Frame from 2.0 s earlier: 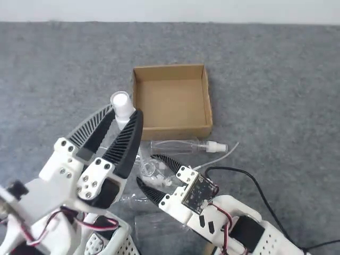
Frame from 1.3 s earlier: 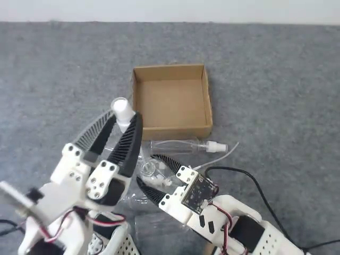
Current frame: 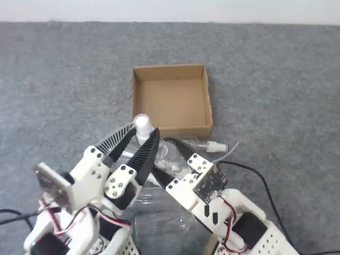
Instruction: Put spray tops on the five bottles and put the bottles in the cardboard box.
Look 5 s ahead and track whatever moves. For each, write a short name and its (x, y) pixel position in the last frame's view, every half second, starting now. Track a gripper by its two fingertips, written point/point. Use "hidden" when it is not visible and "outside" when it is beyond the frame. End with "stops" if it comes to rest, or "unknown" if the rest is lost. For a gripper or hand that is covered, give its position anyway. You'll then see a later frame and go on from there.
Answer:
white spray top with tube: (147, 135) (154, 146) (155, 147) (156, 148) (156, 148) (156, 149) (156, 149) (165, 157) (169, 162) stops
left gripper: (137, 124)/(158, 128) (146, 123)/(168, 133) (142, 122)/(159, 129) (151, 127)/(159, 131) (127, 120)/(148, 126) (109, 115)/(138, 122) (113, 115)/(138, 121) (134, 124)/(156, 133) (134, 125)/(155, 134) (99, 122)/(121, 124) (73, 129)/(95, 124)

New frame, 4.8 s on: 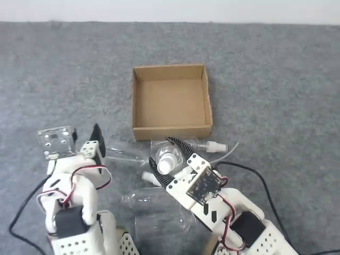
white spray top with tube: (167, 163) (167, 162) (191, 162) (165, 100) (141, 73) (135, 61) (138, 56) (138, 55) (137, 54) (140, 56) hidden
clear plastic bottle: (169, 157) (169, 156) (176, 142) (165, 94) (148, 79) (143, 75) (145, 72) (144, 72) (143, 72) (145, 74) hidden
right gripper: (150, 157)/(165, 138) (150, 156)/(166, 137) (157, 143)/(178, 120) (141, 90)/(165, 70) (129, 76)/(151, 59) (129, 71)/(150, 59) (132, 66)/(154, 58) (130, 66)/(153, 58) (129, 66)/(152, 58) (131, 69)/(154, 61) (138, 80)/(162, 72)

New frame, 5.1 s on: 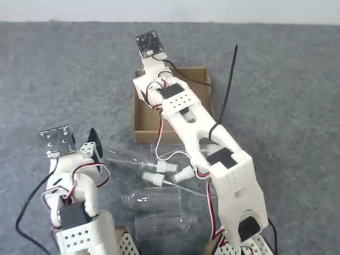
left gripper: (71, 132)/(92, 127) (71, 132)/(92, 127) (71, 132)/(92, 127) (71, 131)/(92, 126) (71, 131)/(92, 126) (71, 131)/(91, 126) (71, 131)/(91, 126) (59, 134)/(79, 126) (45, 138)/(64, 127) (39, 140)/(58, 127) (39, 140)/(58, 127)
right gripper: (139, 82)/(164, 74) (147, 90)/(171, 81) (155, 97)/(179, 88) (164, 104)/(186, 95) (175, 121)/(198, 112) (187, 137)/(209, 130) (180, 149)/(203, 146) (172, 165)/(191, 156) (164, 182)/(178, 166) (157, 201)/(167, 180) (155, 211)/(162, 188)

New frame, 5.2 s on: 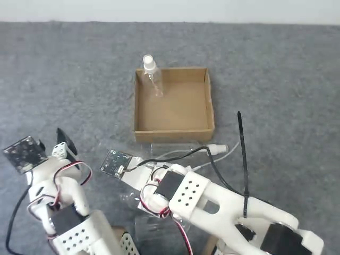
clear plastic bottle: (151, 200) hidden hidden (190, 173) (239, 166) (248, 171) hidden hidden hidden hidden (256, 161)
clear plastic bottle: (165, 225) (165, 231) (166, 237) stops
right gripper: (155, 211)/(161, 189) (158, 206)/(166, 185) (161, 201)/(171, 182) (189, 187)/(202, 171) (236, 180)/(250, 164) (242, 188)/(257, 171) (242, 187)/(257, 171) (239, 189)/(256, 172) (235, 192)/(255, 173) (237, 191)/(257, 169) (246, 179)/(264, 162)

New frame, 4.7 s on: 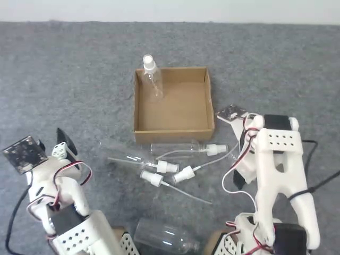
clear plastic bottle: hidden (256, 161) hidden (282, 150) (286, 146) (295, 145) stops
left gripper: (39, 139)/(58, 127) (39, 139)/(58, 127) (46, 137)/(65, 127) (57, 134)/(76, 125) (82, 129)/(103, 124) (111, 126)/(133, 130) (144, 126)/(163, 137) (172, 128)/(187, 143) (187, 132)/(200, 147) (202, 136)/(213, 151) (211, 139)/(221, 155)
right gripper: (240, 189)/(258, 167) (250, 173)/(268, 158) (247, 152)/(270, 145) (253, 139)/(281, 138) (270, 136)/(298, 141) (281, 136)/(307, 145) stops

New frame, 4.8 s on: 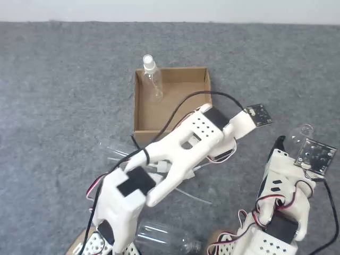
clear plastic bottle: (296, 145) (296, 145) (296, 145) (296, 145) (296, 145) (296, 145) (296, 145) (296, 145) (295, 145) (282, 142) (254, 139)
clear plastic bottle: (126, 155) (126, 155) (126, 155) (125, 159) (124, 161) hidden hidden (126, 161) stops
clear plastic bottle: hidden hidden (175, 152) (174, 156) (171, 160) (167, 161) (163, 163) (140, 176) (113, 183) stops
white spray top with tube: hidden hidden hidden hidden hidden hidden (201, 112) (197, 97) (155, 85) (144, 90) (126, 95)
white spray top with tube: (158, 166) (158, 166) (159, 166) hidden hidden hidden (158, 185) stops
white spray top with tube: (160, 182) (160, 182) (160, 182) (161, 187) (160, 192) (157, 195) (154, 198) (149, 205) (144, 217) stops
white spray top with tube: (192, 170) (193, 171) (194, 172) (194, 175) stops
left gripper: (211, 138)/(221, 154) (211, 139)/(220, 157) (210, 141)/(219, 161) (212, 144)/(218, 157) (211, 139)/(217, 147) (206, 121)/(213, 130) (201, 104)/(210, 113) (192, 91)/(208, 102) (150, 74)/(173, 84) (139, 76)/(163, 85) (117, 84)/(142, 87)
right gripper: (284, 136)/(309, 146) (284, 136)/(309, 146) (284, 136)/(309, 146) (284, 136)/(309, 146) (284, 136)/(309, 146) (284, 136)/(309, 146) (284, 135)/(309, 146) (284, 135)/(309, 146) (282, 135)/(308, 145) (267, 134)/(294, 140) (238, 136)/(265, 133)

